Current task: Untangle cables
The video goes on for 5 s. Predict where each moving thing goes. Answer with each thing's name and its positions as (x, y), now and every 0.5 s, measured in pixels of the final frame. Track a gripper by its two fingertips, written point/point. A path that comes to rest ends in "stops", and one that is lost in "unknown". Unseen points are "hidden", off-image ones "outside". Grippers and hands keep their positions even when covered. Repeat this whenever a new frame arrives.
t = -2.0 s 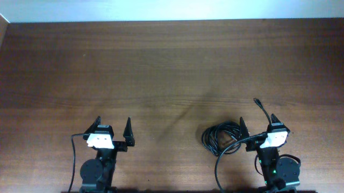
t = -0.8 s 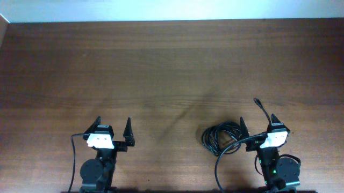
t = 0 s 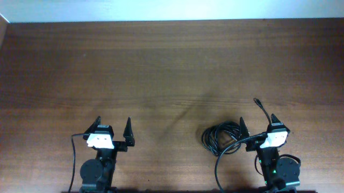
short black cable: (231, 135) (231, 135) (231, 135) (231, 135) (231, 135) (231, 135) (231, 135) (231, 135) (231, 135) (231, 135) (222, 130)
thin black USB cable: (222, 138) (222, 138) (222, 138) (222, 138) (222, 138) (222, 138) (222, 138) (222, 138) (221, 138) (221, 138) (213, 133)
black cable with gold plug: (222, 138) (222, 138) (222, 138) (222, 138) (222, 138) (222, 138) (222, 138) (222, 138) (221, 138) (221, 138) (213, 133)
robot's left gripper: (100, 117)/(128, 118) (100, 117)/(128, 118) (100, 118)/(128, 119) (104, 121)/(131, 122) (124, 118)/(147, 125) stops
robot's right gripper: (242, 117)/(270, 115) (242, 117)/(270, 115) (242, 117)/(270, 115) (242, 117)/(270, 115) (242, 117)/(270, 114) (241, 118)/(269, 115) (243, 130)/(273, 126) (225, 126)/(249, 125) (216, 126)/(237, 125) (200, 143)/(213, 141) (199, 122)/(199, 122)

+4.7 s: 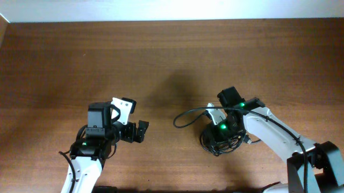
short black cable: (231, 135) (216, 127) (201, 119) (187, 112) (175, 113) (175, 116) (181, 116) (191, 108) (187, 100) (189, 122) (188, 126)
thin black USB cable: (220, 138) (209, 130) (197, 121) (185, 112) (174, 113) (174, 117) (181, 120) (194, 116) (189, 103) (191, 127) (190, 130)
black cable with gold plug: (220, 138) (209, 130) (197, 121) (185, 112) (174, 113) (174, 117) (181, 120) (194, 116) (189, 103) (191, 127) (190, 130)
robot's left gripper: (124, 118)/(147, 124) (135, 115)/(155, 123) (163, 107)/(172, 109) (169, 118)/(170, 97) (169, 118)/(170, 97) (168, 108)/(169, 106) (174, 120)/(174, 121) (174, 116)/(174, 118) (171, 95)/(171, 95) (176, 107)/(176, 106) (177, 107)/(175, 99)
robot's right gripper: (205, 143)/(205, 143) (204, 108)/(204, 108) (205, 108)/(205, 108) (181, 115)/(181, 115) (171, 122)/(171, 121) (171, 124)/(172, 123) (186, 108)/(204, 103) (224, 107)/(244, 107) (231, 134)/(258, 123) (210, 152)/(220, 121) (204, 149)/(204, 148)

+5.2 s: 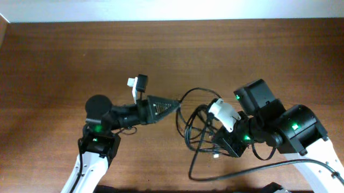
short black cable: (200, 123) (199, 116) (193, 129) (187, 127) (181, 126) (174, 128) (170, 130) (161, 132) (139, 125) (101, 107) (71, 98)
thin black USB cable: (203, 130) (201, 119) (199, 129) (191, 120) (183, 112) (176, 109) (176, 111) (172, 120) (168, 128) stops
black cable with gold plug: (203, 130) (201, 119) (199, 129) (191, 120) (183, 112) (176, 109) (176, 111) (171, 122) (167, 131) stops
robot's left gripper: (175, 107)/(178, 103) (176, 115)/(191, 125) (138, 127)/(159, 121) (140, 136)/(163, 130) (179, 131)/(189, 150) (182, 133)/(188, 146) (183, 142)/(183, 142) (177, 135)/(177, 135) (163, 99)/(163, 99) (96, 46)/(96, 46) outside
robot's right gripper: (214, 140)/(214, 139) (207, 126)/(207, 125) (206, 127)/(206, 127) (227, 108)/(227, 108) (191, 105)/(191, 105) (175, 107)/(176, 107) (175, 107)/(175, 107) (203, 110)/(218, 109) (209, 110)/(227, 109) (210, 111)/(228, 111) (212, 114)/(229, 113)

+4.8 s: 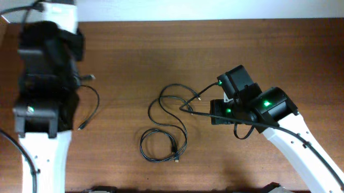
short black cable: (80, 96) (57, 100) (34, 103) (34, 108) stops
robot's left gripper: (53, 24)/(53, 24) outside (22, 80)/(49, 71) (112, 79)/(135, 78) (141, 87)/(164, 95) (166, 103)/(186, 119) (165, 105)/(185, 121) (175, 113)/(198, 123) (170, 118)/(197, 120) (165, 120)/(190, 113) (165, 124)/(189, 117)
robot's right gripper: (211, 113)/(229, 113) (212, 114)/(229, 113) (214, 119)/(232, 118) (213, 119)/(230, 119) (268, 139)/(288, 146) (267, 139)/(291, 147) (262, 138)/(295, 148) stops

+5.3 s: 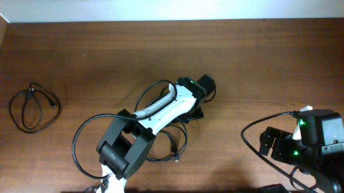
thin black USB cable: (167, 128) (167, 128) (172, 120) (186, 100) (198, 80) (219, 78) (226, 79) (219, 83) (187, 90) (150, 90) (113, 95)
black cable with gold plug: (166, 131) (166, 131) (170, 125) (181, 110) (188, 111) (203, 120) (207, 125) (214, 137) (219, 138) (226, 128) (224, 127)
robot's left gripper: (166, 123)/(190, 116) (165, 125)/(184, 120) (173, 123)/(173, 123) (188, 84)/(188, 84) (185, 55)/(185, 55) (214, 68)/(214, 68) (223, 76)/(223, 76) (221, 74)/(221, 74) (171, 86)/(171, 86) (129, 79)/(129, 79) (80, 88)/(80, 88)
robot's right gripper: (262, 137)/(295, 147) (262, 137)/(295, 147) (262, 137)/(295, 147) (262, 137)/(295, 147) (247, 126)/(278, 129) (216, 132)/(230, 112) (213, 137)/(217, 110) (214, 135)/(214, 135) (218, 124)/(218, 124) (243, 112)/(243, 112) (247, 113)/(247, 113)

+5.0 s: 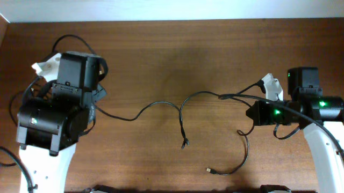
thin black USB cable: (113, 95) (54, 107) (69, 116) (61, 89) (61, 59) (71, 80) (71, 83) (70, 85) stops
black cable with gold plug: (224, 127) (245, 129) (260, 134) (260, 134) (260, 134) (260, 134) (249, 134) (239, 134) (225, 138) (215, 142) (214, 140)
robot's left gripper: (80, 88)/(80, 88) (43, 103)/(43, 103) (43, 103)/(43, 103) (48, 71)/(48, 71) (26, 21)/(26, 21) (71, 72)/(81, 65) (56, 88)/(77, 75) (85, 90)/(110, 79) (176, 94)/(190, 115) (194, 110)/(196, 119) (207, 85)/(208, 112)
robot's right gripper: (247, 113)/(247, 113) (265, 112)/(265, 112) (287, 115)/(287, 115) (287, 115)/(287, 115) (287, 114)/(287, 114) (287, 114)/(287, 114) (287, 114)/(287, 114) (261, 113)/(262, 113) (222, 129)/(222, 129) (209, 132)/(209, 131) (206, 133)/(206, 133)

